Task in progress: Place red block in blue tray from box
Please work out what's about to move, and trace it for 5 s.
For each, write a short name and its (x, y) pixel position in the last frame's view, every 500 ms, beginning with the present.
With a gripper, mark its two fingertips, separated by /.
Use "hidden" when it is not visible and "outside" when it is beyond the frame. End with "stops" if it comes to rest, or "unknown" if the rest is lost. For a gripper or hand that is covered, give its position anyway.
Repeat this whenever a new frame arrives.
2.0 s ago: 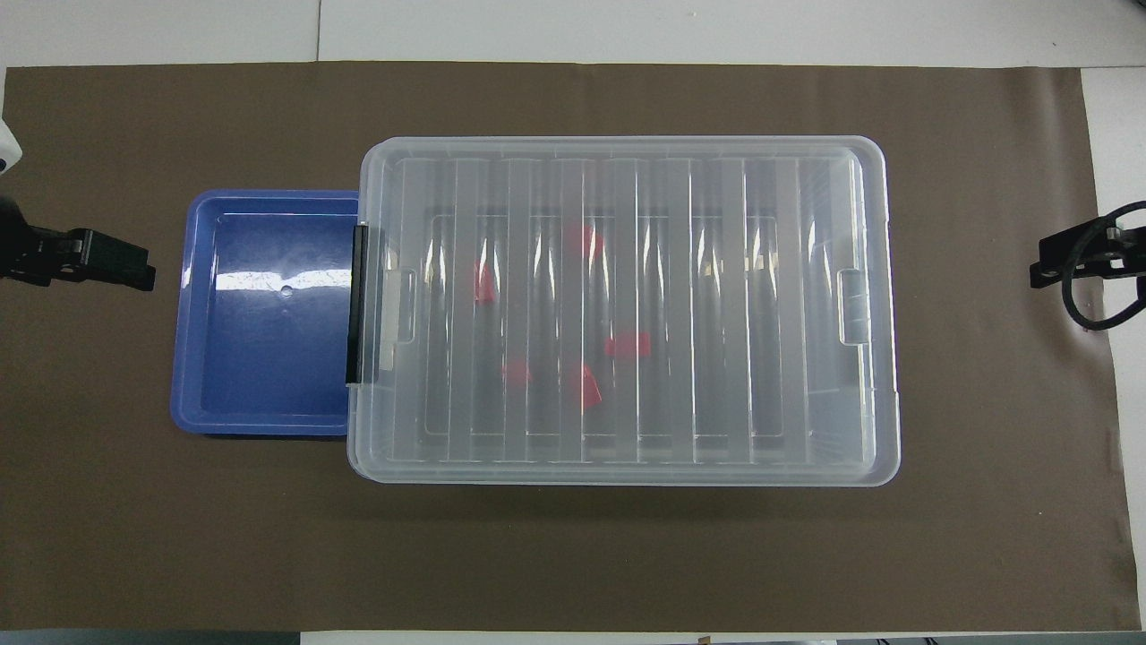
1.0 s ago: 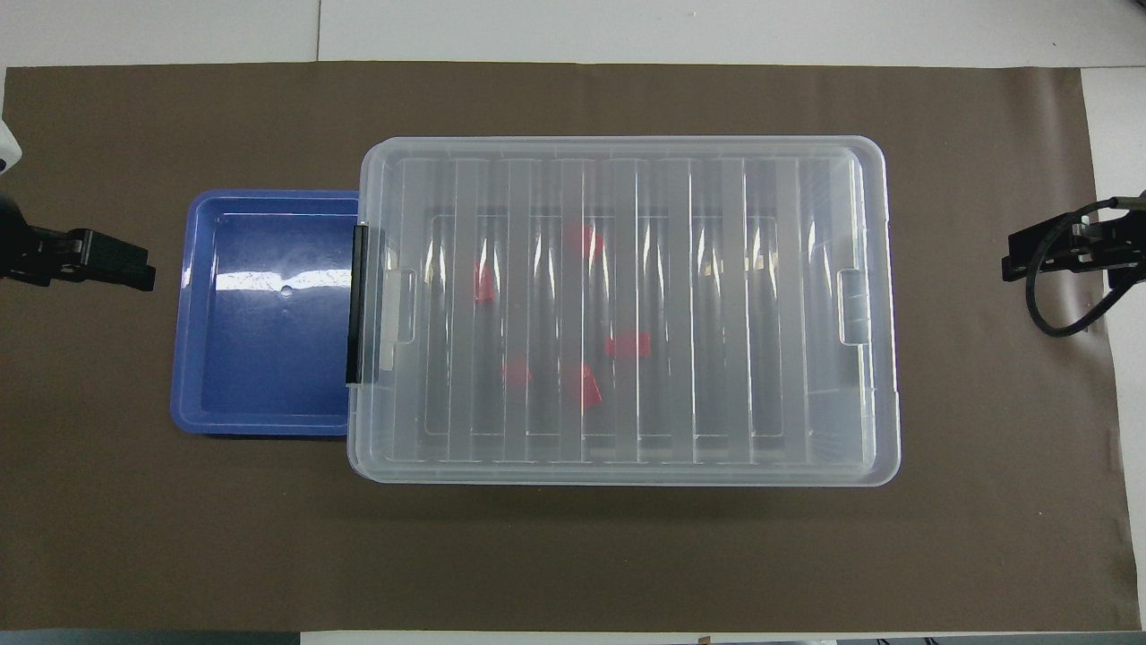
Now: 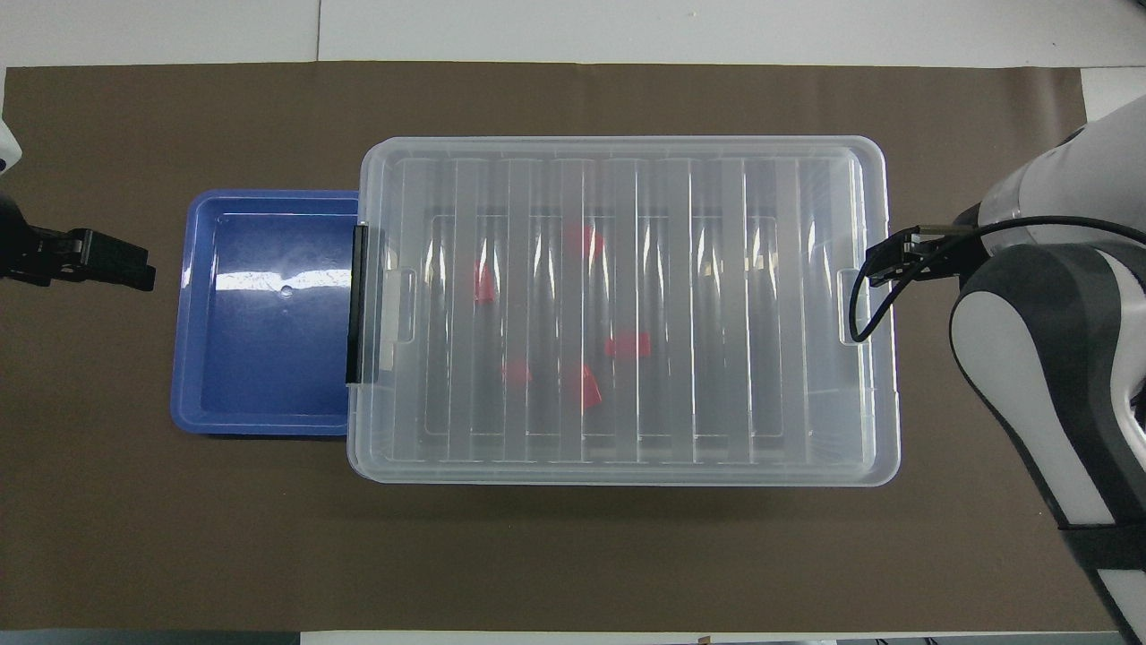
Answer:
clear plastic box lid: (625, 310) (625, 310) (641, 310) (665, 310) (695, 311) (725, 312) (756, 312) (778, 312) (789, 314) (797, 314) (803, 314)
robot's left gripper: (139, 275)/(43, 272) (139, 275)/(43, 272) (139, 276)/(43, 273) (139, 278)/(43, 275) (140, 279)/(44, 276) (139, 279)/(43, 276) (191, 280)/(96, 271) (355, 299)/(264, 291) (442, 301)/(361, 301) (488, 293)/(417, 297) (495, 293)/(429, 297)
robot's right gripper: (961, 279)/(879, 274) (942, 292)/(864, 287) (953, 293)/(878, 289) (978, 292)/(903, 289) (1013, 292)/(939, 292) (1043, 293)/(970, 296) (1072, 296)/(999, 302) (1095, 299)/(1022, 308) (1103, 300)/(1030, 309) (1113, 303)/(1041, 312) (1118, 302)/(1045, 311)

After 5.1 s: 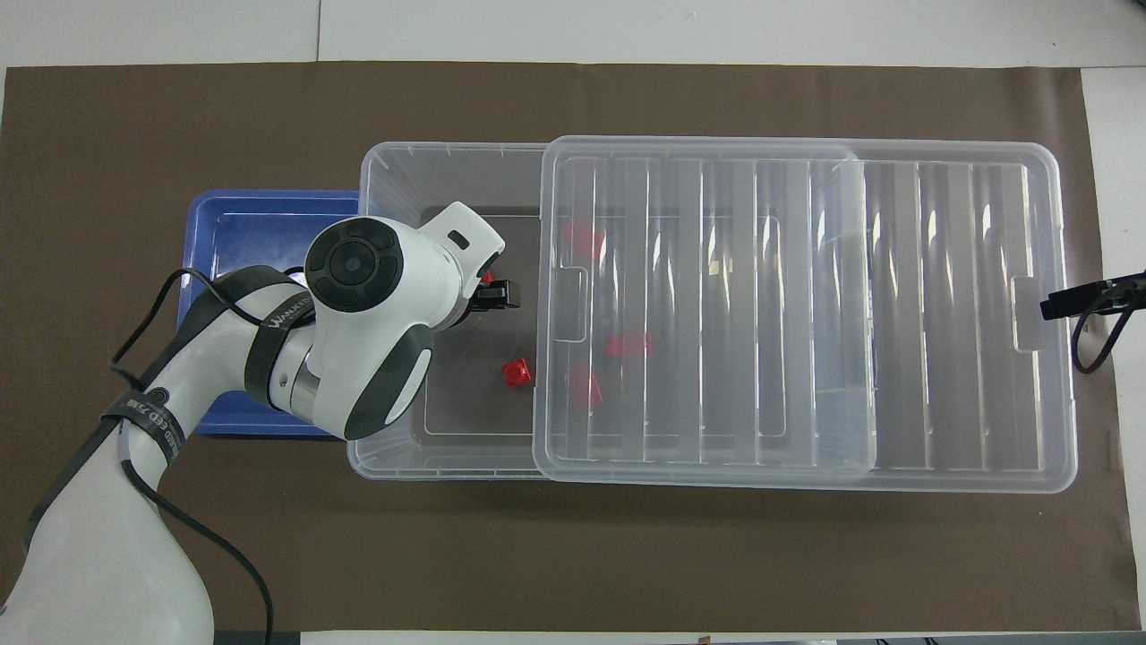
clear plastic box lid: (804, 314) (804, 314) (804, 314) (804, 314) (804, 314) (804, 314) (804, 314) (804, 314) (804, 314) (788, 312) (765, 310)
red block: (480, 281) hidden hidden hidden (432, 276) (319, 264) (259, 284) (273, 287) stops
robot's left gripper: (497, 293)/(431, 297) (508, 293)/(448, 298) (510, 287)/(456, 292) (486, 281)/(464, 283) (448, 287)/(421, 290) (332, 283)/(303, 287) (267, 301)/(242, 301) (280, 298)/(257, 297) (296, 295)/(242, 292) (253, 267)/(178, 262) (181, 263)/(90, 258)
robot's right gripper: (1121, 297)/(1048, 307) (1134, 270)/(1055, 283) (1124, 272)/(1034, 277) (1136, 285)/(1043, 288) (1139, 285)/(1046, 288) outside/(1120, 286) (1129, 291)/(1128, 291) (1097, 299)/(1097, 299) (1080, 299)/(1079, 299) (1057, 297)/(1057, 297) (1029, 292)/(1029, 292)

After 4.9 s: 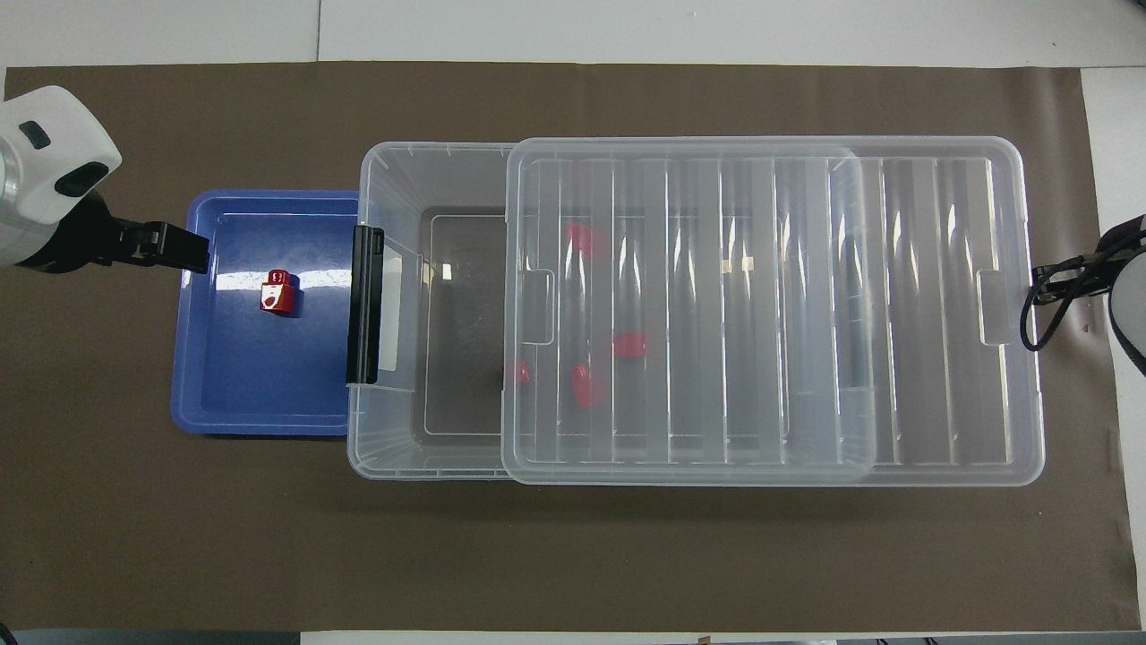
clear plastic box lid: (770, 310) (746, 309) (719, 308) (695, 308) (674, 308) (655, 308) (640, 308) (625, 310) stops
robot's left gripper: (194, 258)/(105, 252) (145, 266)/(53, 267) stops
robot's right gripper: (1036, 293)/(1035, 293) (1010, 290)/(1009, 290) (984, 287)/(983, 287) (958, 287)/(957, 287) (940, 287)/(939, 287) (922, 287)/(922, 287) (907, 289)/(906, 289) (896, 290)/(895, 290) (899, 292)/(899, 292) (986, 291)/(983, 290) (1119, 292)/(1043, 286)

